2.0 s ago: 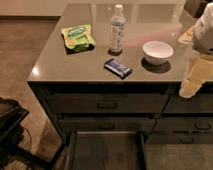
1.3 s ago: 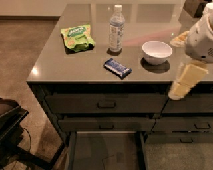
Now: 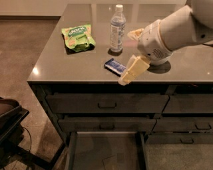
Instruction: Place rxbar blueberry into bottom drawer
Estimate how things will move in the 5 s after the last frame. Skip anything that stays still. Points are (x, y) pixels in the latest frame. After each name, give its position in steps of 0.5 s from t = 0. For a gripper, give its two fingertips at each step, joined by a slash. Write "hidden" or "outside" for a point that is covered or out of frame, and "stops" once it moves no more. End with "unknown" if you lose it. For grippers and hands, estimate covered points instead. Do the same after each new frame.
blue rxbar blueberry bar: (118, 69) (118, 69) (118, 69) (118, 69) (118, 69) (118, 69) (118, 69) (118, 69) (119, 70) (119, 72) (120, 74)
robot gripper with yellow fingers: (121, 83)/(128, 35) (123, 80)/(131, 36) (125, 73)/(132, 35) (124, 74)/(131, 37) (120, 77)/(126, 44) (117, 81)/(123, 47) (113, 83)/(121, 50) (112, 82)/(118, 54) (111, 81)/(116, 58) (111, 81)/(114, 63) (111, 80)/(112, 67)

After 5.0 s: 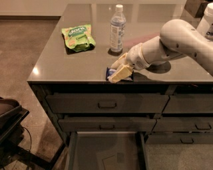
blue rxbar blueberry bar: (120, 74) (120, 78) (122, 87) (127, 96) (135, 104) (135, 110) (134, 125) (129, 144) (128, 146) (127, 148) (123, 151)
robot gripper with yellow fingers: (111, 80)/(112, 67) (110, 82)/(113, 70) (112, 90)/(115, 77) (116, 97)/(120, 86) (125, 104)/(129, 95) (125, 109)/(129, 100) (124, 123)/(129, 115) (120, 140)/(125, 133) (119, 142)/(125, 135) (119, 144)/(125, 139) (116, 146)/(122, 142)

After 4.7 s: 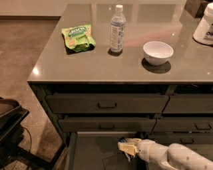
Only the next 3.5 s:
blue rxbar blueberry bar: (127, 149) (121, 151) (120, 152) (120, 154) (121, 155) (121, 157) stops
robot gripper with yellow fingers: (119, 145)/(125, 140) (115, 147)/(120, 143) (113, 148)/(119, 144) (114, 149)/(119, 146) (116, 150)/(121, 148) (117, 152)/(121, 150) stops

